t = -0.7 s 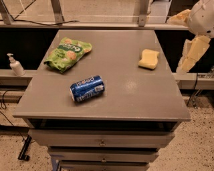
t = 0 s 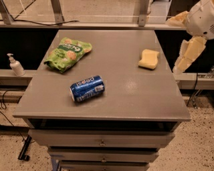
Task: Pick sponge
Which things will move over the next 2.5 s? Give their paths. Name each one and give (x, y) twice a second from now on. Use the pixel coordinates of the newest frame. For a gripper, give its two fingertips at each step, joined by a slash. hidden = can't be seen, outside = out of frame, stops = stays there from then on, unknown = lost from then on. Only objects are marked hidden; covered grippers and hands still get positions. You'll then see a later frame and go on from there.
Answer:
yellow sponge: (149, 59) (149, 59) (149, 59) (149, 59) (149, 58) (147, 52)
robot gripper: (175, 73)/(166, 23) (160, 72)/(159, 29) (152, 70)/(157, 33) (147, 70)/(155, 40) (146, 66)/(150, 49) (145, 57)/(147, 46)

